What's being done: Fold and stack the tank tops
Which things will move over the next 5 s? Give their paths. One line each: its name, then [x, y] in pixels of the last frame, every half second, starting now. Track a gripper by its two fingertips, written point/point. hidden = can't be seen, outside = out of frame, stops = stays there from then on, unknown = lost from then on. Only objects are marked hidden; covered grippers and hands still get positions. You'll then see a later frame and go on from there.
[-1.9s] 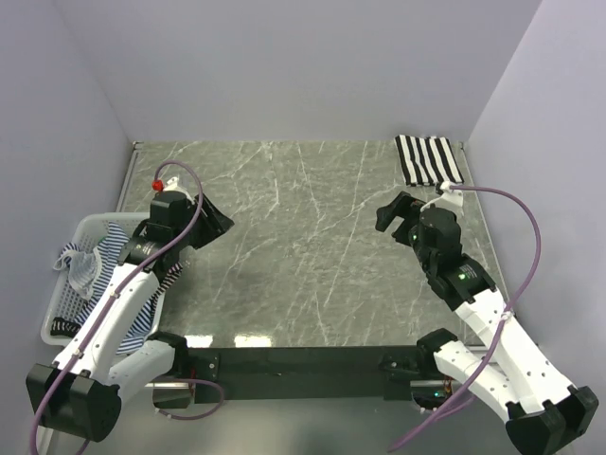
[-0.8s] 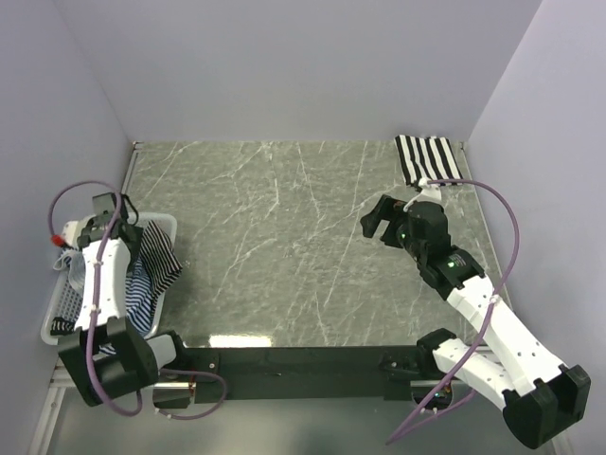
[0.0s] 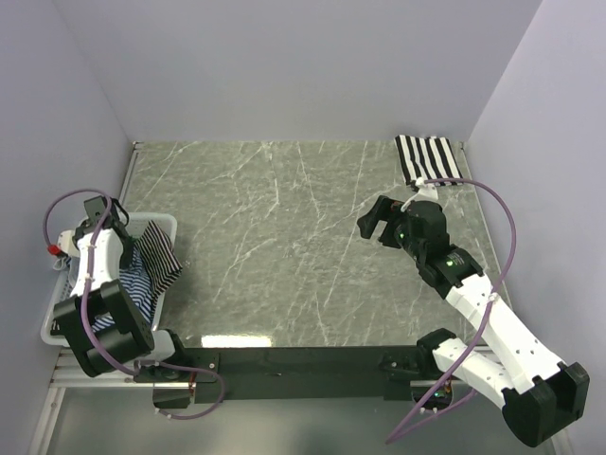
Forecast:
blue and white striped tank top: [111, 286] [112, 278] [206, 193] [278, 219] [280, 231] [277, 231] [277, 231] [277, 229] [277, 226] [285, 226] [293, 220]
robot's left gripper: [126, 263]/[126, 263] [92, 214]/[92, 214] [159, 126]/[159, 126] [265, 159]/[265, 159] [271, 213]/[283, 208] [256, 270]/[262, 267] [256, 287]/[267, 285] [254, 282]/[259, 280] [243, 272]/[243, 272] [230, 262]/[230, 262] [228, 237]/[228, 237]
robot's right gripper: [360, 220]/[387, 227] [360, 216]/[387, 223] [362, 202]/[390, 209] [361, 202]/[390, 210] [333, 267]/[360, 270] [311, 259]/[332, 261] [301, 245]/[310, 246] [303, 246]/[311, 247] [301, 248]/[309, 250] [321, 243]/[321, 243] [366, 219]/[366, 219]

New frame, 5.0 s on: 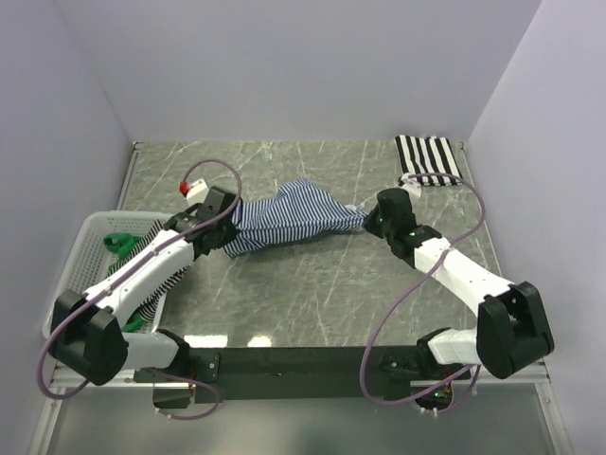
blue and white striped tank top: [294, 220] [323, 200] [336, 199] [322, 176] [316, 125] [307, 196] [303, 232] [302, 242] stops
robot's left gripper: [228, 234]/[228, 234] [221, 171]/[221, 171] [240, 171]/[240, 171] [235, 125]/[235, 125] [229, 85]/[229, 85] [239, 269]/[246, 264] [236, 244]/[246, 237] [234, 189]/[237, 186] [230, 188]/[230, 188] [226, 191]/[226, 191] [223, 187]/[223, 187]
robot's right gripper: [367, 218]/[367, 218] [400, 147]/[400, 147] [440, 147]/[440, 147] [403, 121]/[403, 121] [399, 76]/[399, 76] [373, 256]/[387, 263] [384, 241]/[400, 250] [385, 176]/[396, 183] [343, 165]/[352, 168] [332, 177]/[341, 178] [331, 172]/[342, 173]

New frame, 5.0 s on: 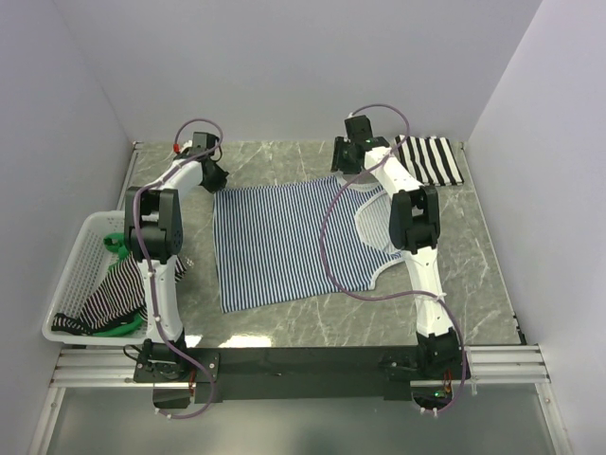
robot's left gripper: [223, 187]/[223, 187] [224, 189]/[224, 189] [224, 189]/[224, 189] [224, 187]/[224, 187] [218, 177]/[221, 173] [217, 184]/[220, 181] [218, 191]/[222, 186] [219, 190]/[222, 187] [225, 187]/[227, 185] stops
robot's right gripper: [331, 171]/[342, 173] [327, 177]/[339, 179] [333, 176]/[336, 176] [337, 170]/[337, 170] [345, 164]/[351, 166] [328, 152]/[337, 154] [330, 168]/[339, 170] [330, 171]/[339, 173] [332, 172]/[342, 174] [335, 173]/[345, 174] [340, 174]/[341, 174]

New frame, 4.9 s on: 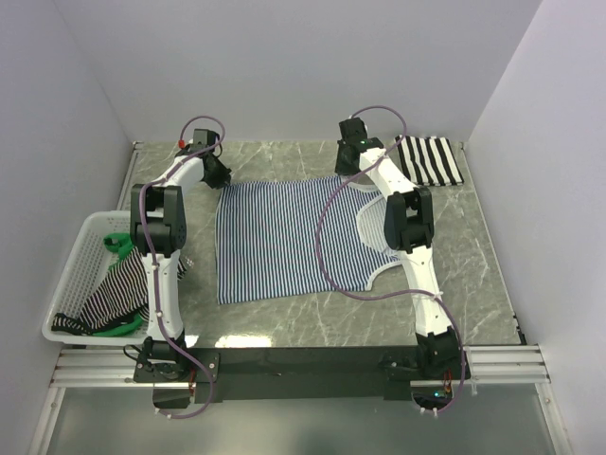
robot's left gripper: [227, 185]/[229, 183] [228, 184]/[228, 184] [221, 169]/[221, 169] [226, 176]/[231, 171] [226, 181]/[230, 178] [229, 180]/[230, 180] [226, 178]/[226, 178] [223, 169]/[223, 169] [221, 190]/[221, 190] [221, 210]/[221, 210] [220, 222]/[220, 222]
robot's right gripper: [338, 173]/[343, 174] [343, 175]/[343, 175] [349, 164]/[349, 164] [348, 162]/[348, 162] [348, 163]/[348, 163] [346, 166]/[346, 166] [350, 176]/[350, 176] [355, 178]/[355, 178] [357, 203]/[357, 203] [358, 209]/[358, 209] [359, 215]/[359, 215]

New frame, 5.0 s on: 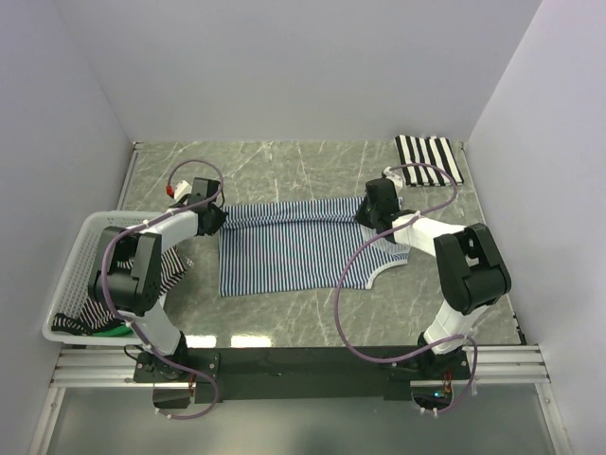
blue and white striped tank top: [309, 246] [309, 246] [309, 246] [309, 246] [309, 246] [309, 246] [309, 246] [309, 245] [310, 240] [310, 234] [309, 231]
robot's left gripper: [220, 223]/[220, 223] [215, 226]/[224, 215] [217, 243]/[223, 236] [212, 275]/[222, 266] [219, 295]/[227, 287] [221, 296]/[228, 291] [222, 294]/[226, 291] [224, 292]/[224, 292] [228, 271]/[228, 271] [225, 246]/[225, 246] [225, 239]/[225, 239]
robot's right gripper: [359, 215]/[359, 215] [355, 217]/[364, 221] [359, 231]/[366, 234] [369, 268]/[375, 271] [369, 285]/[376, 289] [366, 287]/[373, 291] [366, 285]/[369, 287] [371, 283]/[371, 283] [370, 268]/[370, 268] [365, 246]/[365, 246] [360, 235]/[360, 235]

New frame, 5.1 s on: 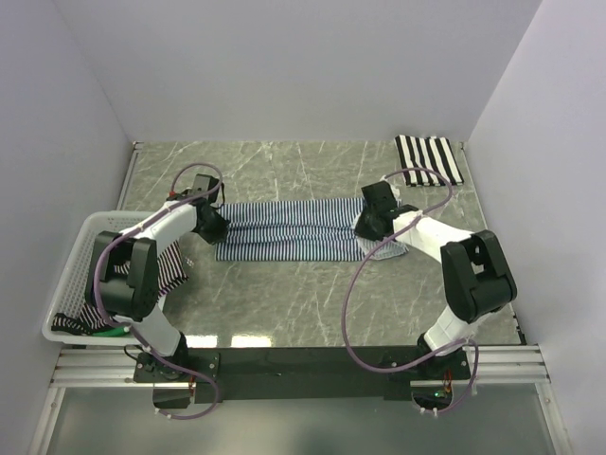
robot's left gripper: [224, 239]/[224, 239] [223, 229]/[223, 229] [223, 229]/[226, 226] [221, 218]/[230, 208] [266, 242]/[272, 238] [269, 247]/[274, 243] [269, 248]/[275, 244] [269, 248]/[275, 244] [271, 244]/[278, 239] [252, 219]/[259, 213] [218, 225]/[225, 219]
robot's right gripper: [359, 234]/[359, 234] [359, 226]/[359, 226] [359, 224]/[360, 224] [368, 208]/[375, 211] [406, 240]/[412, 244] [401, 242]/[408, 247] [402, 241]/[403, 242] [405, 233]/[408, 235] [405, 229]/[413, 234] [339, 223]/[346, 225] [279, 234]/[286, 234]

